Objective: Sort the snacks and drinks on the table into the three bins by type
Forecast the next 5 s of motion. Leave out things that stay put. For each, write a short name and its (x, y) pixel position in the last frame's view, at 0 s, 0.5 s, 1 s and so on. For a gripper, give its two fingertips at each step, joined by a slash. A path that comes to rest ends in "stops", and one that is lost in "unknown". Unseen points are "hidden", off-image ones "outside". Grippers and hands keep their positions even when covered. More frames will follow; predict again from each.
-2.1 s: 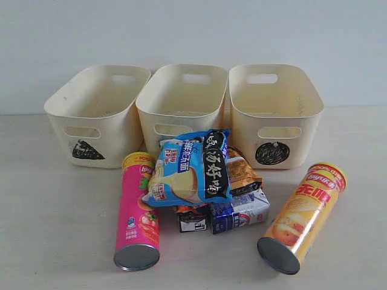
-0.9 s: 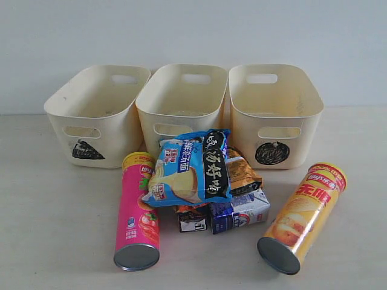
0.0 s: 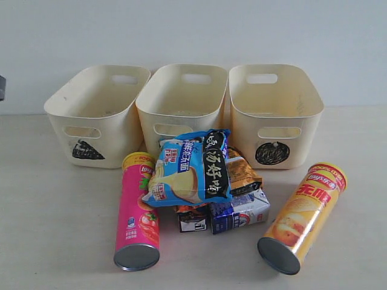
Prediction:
pink chip can: (138, 210) (138, 210) (138, 210) (136, 211) (133, 211) (116, 202) (91, 177) (62, 91) (61, 45) (74, 37) (87, 66)
robot's left gripper: outside/(1, 72) (74, 160)/(77, 161) (96, 188)/(140, 190) (108, 198)/(161, 196) (119, 211)/(157, 210) (102, 199)/(143, 200) (68, 157)/(115, 158) (20, 74)/(73, 80) outside/(51, 10) (45, 14)/(87, 17) (69, 53)/(104, 55)

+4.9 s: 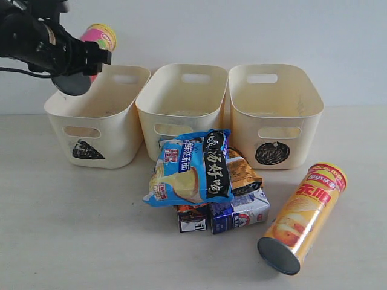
pink chip can: (84, 60) (101, 93) (102, 121) stops
robot's left gripper: (63, 46)/(99, 48) (76, 62)/(113, 64) (71, 41)/(79, 41) outside outside outside outside outside outside outside outside
robot's right gripper: outside outside outside outside outside outside outside outside (300, 87)/(300, 87) (220, 126)/(258, 143) (204, 140)/(237, 166)

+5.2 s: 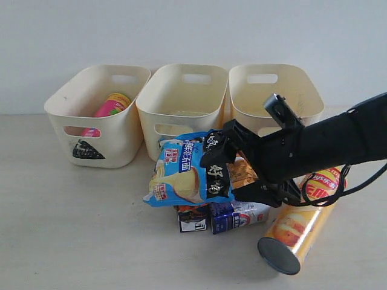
blue noodle packet: (190, 170) (188, 168) (181, 165) (173, 144) (210, 83) (290, 53) (323, 49) (305, 60) (294, 105) (293, 116) (293, 116)
robot's right gripper: (199, 141)/(229, 170) (192, 140)/(216, 169) (191, 139)/(197, 146) (183, 113)/(189, 120) (216, 51)/(222, 60) (324, 16)/(329, 25) (344, 15)/(351, 22) (309, 32)/(315, 37) (294, 42)/(318, 61) (288, 38)/(310, 58) outside

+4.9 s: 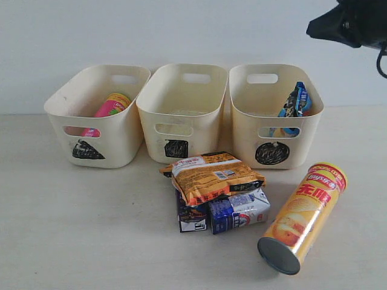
orange noodle packet: (215, 177) (215, 177) (215, 177) (215, 177) (215, 177) (215, 177) (213, 177) (209, 177) (208, 177) (209, 178) (204, 177)
yellow chip can: (302, 218) (302, 218) (302, 218) (302, 218) (302, 218) (301, 217) (297, 216) (294, 214) (318, 217) (363, 223) (381, 225)
robot's right gripper: outside (282, 48)/(282, 48) (286, 132)/(298, 144) (258, 130)/(291, 156) (246, 132)/(277, 157) (232, 139)/(264, 161) (224, 138)/(255, 159) (219, 138)/(249, 157) (218, 142)/(248, 159) (219, 151)/(249, 167) (230, 160)/(231, 160)

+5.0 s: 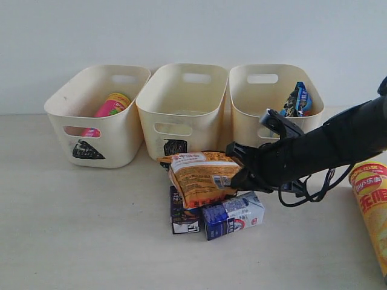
orange noodle packet: (203, 177) (198, 173) (206, 167) (221, 155) (223, 153) (206, 175) (206, 175) (206, 176) (206, 176) (208, 176) (215, 172)
yellow chip can: (382, 225) (362, 223) (320, 219) (298, 217) (289, 217) (289, 217) (306, 218) (322, 219) (351, 222) (368, 223) (360, 223)
robot's right gripper: (230, 160)/(230, 161) (220, 135)/(221, 135) (218, 110)/(218, 110) (220, 91)/(221, 91) (245, 58)/(245, 58) (260, 13)/(260, 13) (225, 92)/(262, 98) (188, 135)/(236, 131) (162, 151)/(210, 137) (174, 162)/(218, 148) (185, 156)/(213, 147)

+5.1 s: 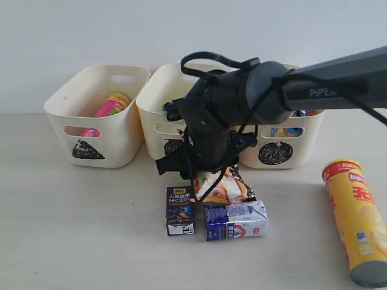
orange noodle packet: (216, 172) (216, 161) (236, 105) (280, 45) (293, 51) (284, 82) (277, 103) (275, 110) stops
yellow chip can: (357, 222) (333, 220) (320, 219) (332, 220) (352, 222) (355, 222) (350, 221) (337, 220) (331, 220) (333, 220) (345, 221)
robot's right gripper: (186, 150)/(211, 142) (183, 134)/(205, 128) (187, 86)/(213, 80) outside outside/(301, 9) (274, 38)/(288, 50) (263, 41)/(291, 64) (296, 0)/(312, 11) outside (368, 96)/(368, 96) (380, 146)/(381, 146)

